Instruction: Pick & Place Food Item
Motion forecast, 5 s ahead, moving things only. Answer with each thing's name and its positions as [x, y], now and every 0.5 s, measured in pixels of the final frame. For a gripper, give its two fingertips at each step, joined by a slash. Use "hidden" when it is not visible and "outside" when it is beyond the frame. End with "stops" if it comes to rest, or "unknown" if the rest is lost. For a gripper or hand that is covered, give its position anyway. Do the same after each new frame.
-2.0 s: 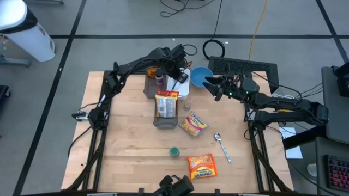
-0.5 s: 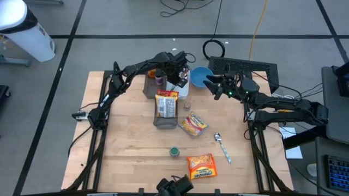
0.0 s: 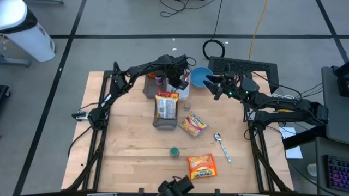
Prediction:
robot's left gripper: [177, 90]/[177, 90] [177, 88]/[178, 88] [182, 80]/[184, 81] [186, 54]/[188, 55] [190, 34]/[192, 35] [180, 37]/[180, 40] [164, 60]/[165, 63] [162, 81]/[163, 83] [177, 89]/[176, 90] [182, 92]/[178, 95] [175, 116]/[172, 119]
robot's right gripper: [203, 81]/[206, 76] [203, 81]/[206, 77] [203, 81]/[206, 76] [203, 80]/[206, 76] [204, 80]/[206, 76] [204, 80]/[206, 76] [203, 82]/[206, 78] [202, 85]/[205, 81] [197, 97]/[199, 93] [195, 100]/[197, 97] [190, 113]/[190, 109]

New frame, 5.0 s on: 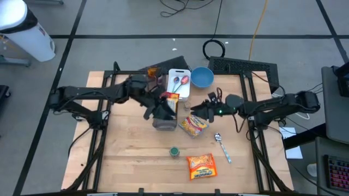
clear zip bag with snack packet: [194, 125] [194, 125] [194, 125] [192, 123] [190, 122] [188, 120] [188, 127] [187, 127] [183, 118] [181, 106] [178, 102]
robot's left gripper: [175, 116]/[172, 119] [158, 120]/[158, 126] [157, 119]/[158, 125] [160, 117]/[161, 122] [162, 118]/[164, 122] [168, 123]/[170, 127] [168, 122]/[170, 126] [169, 119]/[171, 124] [171, 113]/[173, 116] [172, 105]/[174, 107] [172, 102]/[177, 105]
robot's right gripper: [190, 113]/[190, 109] [192, 137]/[193, 128] [201, 139]/[197, 131] [207, 132]/[205, 125] [201, 127]/[199, 121] [197, 122]/[196, 118] [190, 127]/[190, 127] [189, 122]/[189, 122] [185, 113]/[185, 113] [183, 100]/[183, 100] [180, 96]/[180, 96]

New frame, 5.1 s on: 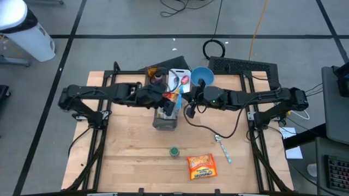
clear zip bag with snack packet: [177, 102] [176, 101] [176, 102] [175, 103] [174, 103] [174, 103] [173, 104] [172, 106] [168, 113] [166, 118] [166, 122]
robot's left gripper: [171, 100]/[176, 103] [173, 95]/[179, 100] [174, 98]/[179, 103] [176, 100]/[180, 106] [173, 98]/[178, 103] [175, 99]/[179, 105] [176, 100]/[178, 104] [177, 103]/[177, 103] [167, 106]/[167, 106] [163, 115]/[163, 115] [162, 125]/[162, 125]
robot's right gripper: [180, 94]/[180, 94] [180, 91]/[180, 91] [178, 95]/[178, 95] [177, 95]/[177, 95] [177, 96]/[177, 96] [176, 97]/[176, 97] [176, 96]/[176, 96] [176, 97]/[176, 97] [177, 97]/[177, 93] [182, 108]/[179, 100] [177, 111]/[174, 104]

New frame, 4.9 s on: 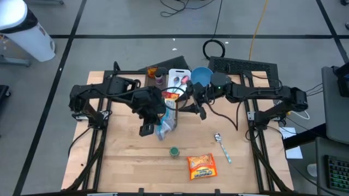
clear zip bag with snack packet: [166, 121] [167, 127] [169, 133] [171, 140] [172, 141] [173, 139] [173, 138] [173, 138] [173, 138] [174, 139] [174, 131]
robot's left gripper: [161, 124]/[161, 124] [163, 129]/[163, 129] [165, 135]/[165, 135] [169, 143]/[169, 143] [170, 142]/[170, 142] [171, 141]/[171, 141] [171, 139]/[171, 139] [171, 138]/[171, 138] [171, 138]/[171, 138] [173, 137]/[173, 137] [173, 134]/[173, 135]
robot's right gripper: [178, 110]/[175, 102] [174, 116]/[170, 109] [175, 120]/[171, 112] [176, 125]/[171, 118] [178, 127]/[172, 121] [178, 127]/[173, 121] [178, 126]/[173, 120] [178, 126]/[172, 120] [177, 127]/[173, 121] [175, 123]/[175, 122] [175, 122]/[175, 122]

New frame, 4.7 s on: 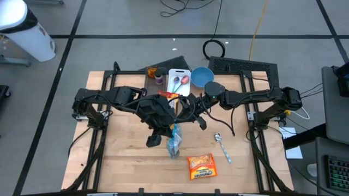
clear zip bag with snack packet: [174, 139] [173, 126] [173, 110] [179, 91] [181, 95] [182, 91] [184, 86] [186, 86] [187, 85] [187, 85] [186, 88]
robot's left gripper: [173, 136]/[173, 136] [173, 130]/[173, 132] [168, 119]/[169, 122] [175, 89]/[178, 93] [180, 78]/[182, 84] [182, 78]/[185, 85] [182, 80]/[185, 87] [179, 76]/[182, 83] [179, 76]/[182, 83] [182, 80]/[182, 80] [183, 85]/[183, 85]
robot's right gripper: [175, 122]/[175, 122] [175, 122]/[175, 122] [174, 111]/[174, 111] [179, 93]/[179, 93] [186, 83]/[186, 83] [186, 80]/[186, 80] [186, 77]/[186, 77] [186, 77]/[186, 77] [185, 78]/[185, 78] [185, 79]/[185, 79] [184, 81]/[185, 80]

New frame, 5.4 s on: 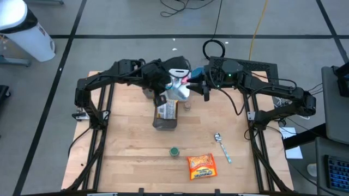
clear zip bag with snack packet: [177, 90] [170, 100] [166, 108] [166, 110] stops
robot's left gripper: [167, 89]/[167, 90] [161, 99]/[161, 99] [162, 107]/[162, 107] [165, 110]/[165, 110] [160, 109]/[160, 109] [160, 108]/[160, 108] [163, 106]/[163, 107] [165, 105]/[165, 106] [166, 108]/[166, 108] [169, 107]/[169, 108] [169, 105]/[169, 105]
robot's right gripper: [186, 86]/[187, 81] [190, 104]/[191, 98] [193, 110]/[193, 105] stops

